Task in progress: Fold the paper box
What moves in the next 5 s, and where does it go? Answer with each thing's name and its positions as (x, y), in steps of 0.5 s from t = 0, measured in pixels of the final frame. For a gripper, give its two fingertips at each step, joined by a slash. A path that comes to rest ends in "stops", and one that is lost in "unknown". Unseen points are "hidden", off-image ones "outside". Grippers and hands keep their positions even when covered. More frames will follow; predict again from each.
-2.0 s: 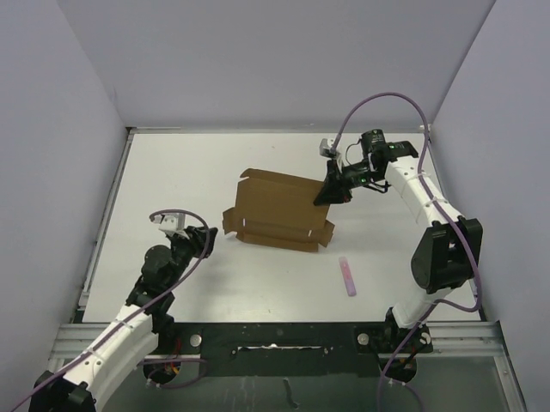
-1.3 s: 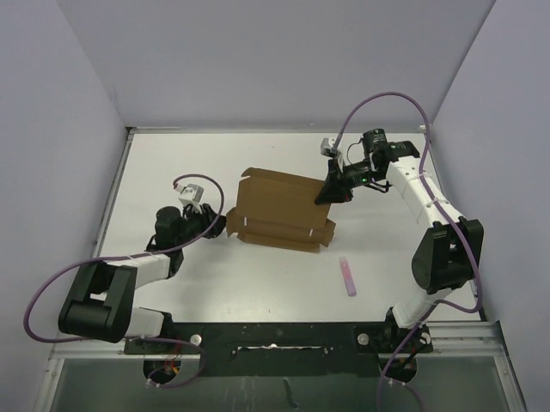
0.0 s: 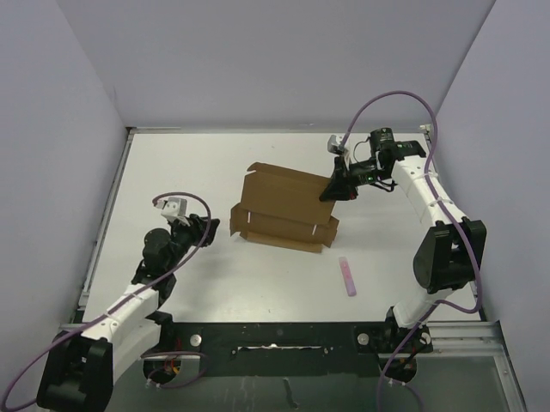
robot's left gripper: (208, 218)/(218, 219) (228, 214)/(236, 219) (236, 214)/(246, 224) (235, 211)/(248, 222) (234, 211)/(250, 224) (238, 209)/(255, 223) (242, 210)/(255, 218) (250, 212)/(254, 214) (248, 211)/(250, 212) (245, 212)/(247, 212) (243, 217)/(249, 220)

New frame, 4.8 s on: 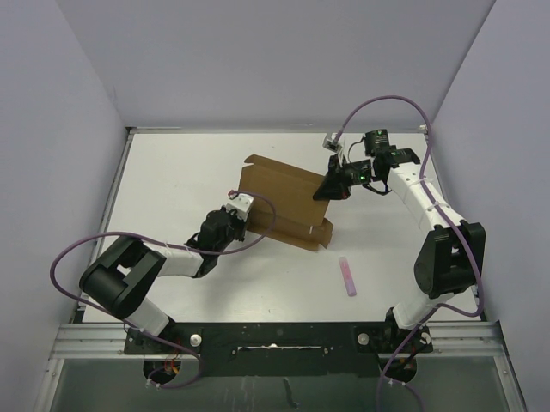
brown cardboard box: (284, 203) (285, 202) (287, 198) (292, 195) (296, 195) (288, 199) (279, 206) (279, 213) (275, 217) (260, 207) (258, 201)
robot's left gripper: (244, 215)/(248, 217) (237, 208)/(253, 216) (217, 214)/(237, 218) (237, 230)/(250, 230) (280, 246)/(298, 252) (197, 176)/(226, 175) (221, 165)/(236, 170) (255, 178)/(263, 187) (264, 184)/(264, 185) (237, 178)/(238, 178) (233, 172)/(234, 173)
robot's right gripper: (313, 197)/(314, 196) (315, 196)/(315, 195) (318, 193)/(319, 192) (328, 188)/(329, 187) (338, 185)/(338, 185) (321, 193)/(321, 192) (316, 201)/(316, 200) (316, 206)/(316, 205) (315, 207)/(315, 205) (327, 211)/(328, 200) (311, 223)/(317, 215)

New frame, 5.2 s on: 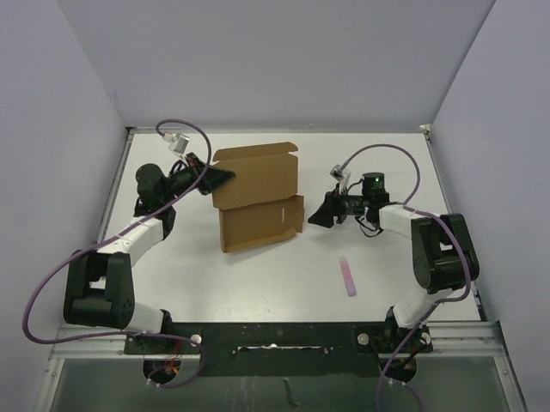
brown cardboard box: (257, 197) (258, 196) (257, 193) (262, 195) (267, 198) (269, 200) (271, 200) (271, 194) (267, 197) (266, 201) (269, 204)
robot's left gripper: (234, 172)/(234, 173) (234, 172)/(235, 172) (233, 170)/(234, 171) (232, 173)/(232, 173) (239, 177)/(240, 177) (241, 178)/(242, 179) (243, 179)/(244, 180) (240, 175)/(241, 176) (235, 177)/(236, 178) (236, 179)/(237, 179) (237, 181)/(238, 182)
robot's right gripper: (308, 220)/(316, 213) (301, 215)/(304, 212) (302, 211)/(302, 210) (310, 208)/(310, 207) (314, 210)/(314, 210) (313, 213)/(315, 211) (312, 215)/(313, 215) (315, 206)/(316, 205) (311, 211)/(311, 210) (307, 216)/(309, 214) (305, 220)/(310, 215)

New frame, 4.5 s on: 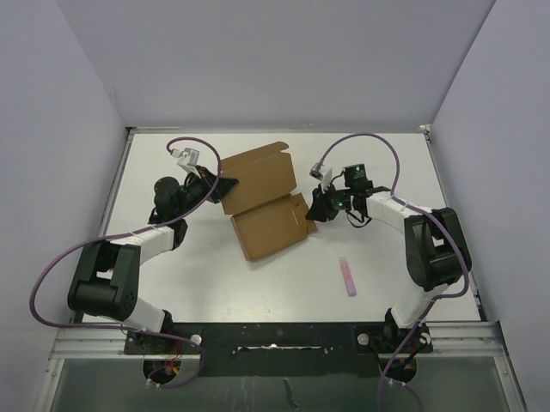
brown cardboard box: (266, 201) (269, 204) (271, 206) stops
robot's left gripper: (236, 179)/(237, 179) (237, 181)/(238, 182) (240, 183)/(241, 183) (244, 186)/(245, 186) stops
robot's right gripper: (307, 216)/(309, 214) (305, 220)/(310, 215) (317, 209)/(321, 206) (321, 212)/(321, 212) (310, 217)/(312, 216) (304, 221)/(308, 219) (298, 221)/(302, 219) (297, 226)/(300, 224) (299, 223)/(300, 222) (299, 222)/(303, 219) (303, 217)/(310, 211)

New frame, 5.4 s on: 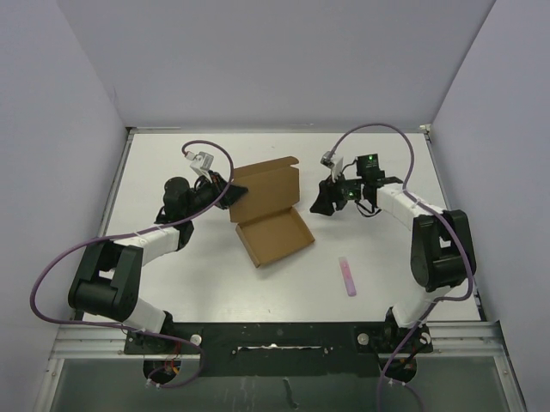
brown cardboard box: (271, 211) (269, 218) (266, 224) stops
pink stick: (347, 276) (347, 276) (347, 276) (347, 276) (347, 276) (347, 276) (347, 276) (347, 276) (340, 276) (329, 275) (320, 270)
robot's left gripper: (245, 188)/(247, 188) (228, 191)/(244, 193) (198, 180)/(225, 181) (246, 238)/(264, 235) (300, 263)/(322, 265) (332, 263)/(354, 262) (335, 269)/(356, 269) (333, 272)/(350, 273) (333, 271)/(341, 272) (319, 270)/(326, 272) (318, 263)/(325, 266)
robot's right gripper: (311, 209)/(318, 201) (322, 206)/(329, 196) (334, 211)/(340, 197) (341, 212)/(348, 200) (348, 207)/(357, 197) (361, 202)/(373, 195) (366, 201)/(379, 194) stops

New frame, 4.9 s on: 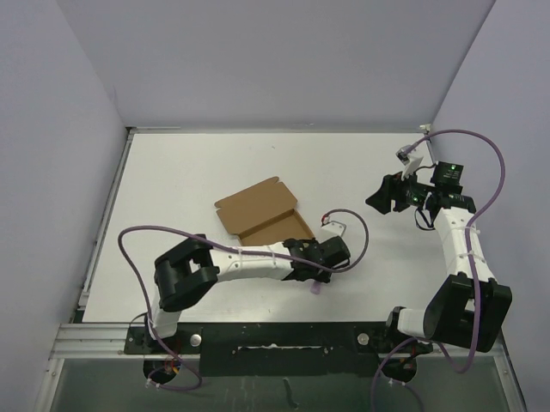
brown cardboard box: (266, 224) (266, 224) (266, 224) (266, 224) (266, 224) (266, 224) (266, 224) (266, 224) (266, 225) (271, 228) (278, 236)
pink stick: (322, 276) (310, 249) (279, 243) (273, 242) (275, 247) (275, 247) (275, 247) (275, 247) (273, 250) (272, 259) (272, 270)
robot's left gripper: (318, 269)/(325, 272) (309, 242)/(316, 245) (277, 237)/(284, 239) (270, 237)/(276, 240) (266, 237)/(284, 243) (251, 225)/(271, 229) (209, 225)/(223, 215) (218, 225)/(222, 217) (223, 218)/(224, 217) (229, 208)/(230, 208) (242, 211)/(243, 212)
robot's right gripper: (368, 200)/(381, 194) (367, 200)/(380, 194) (366, 201)/(379, 195) (366, 200)/(379, 194) (366, 200)/(379, 194) (358, 203)/(369, 196) (343, 211)/(352, 201) (343, 211)/(351, 201) (342, 211)/(351, 201) (329, 218)/(337, 209) (324, 221)/(332, 215)

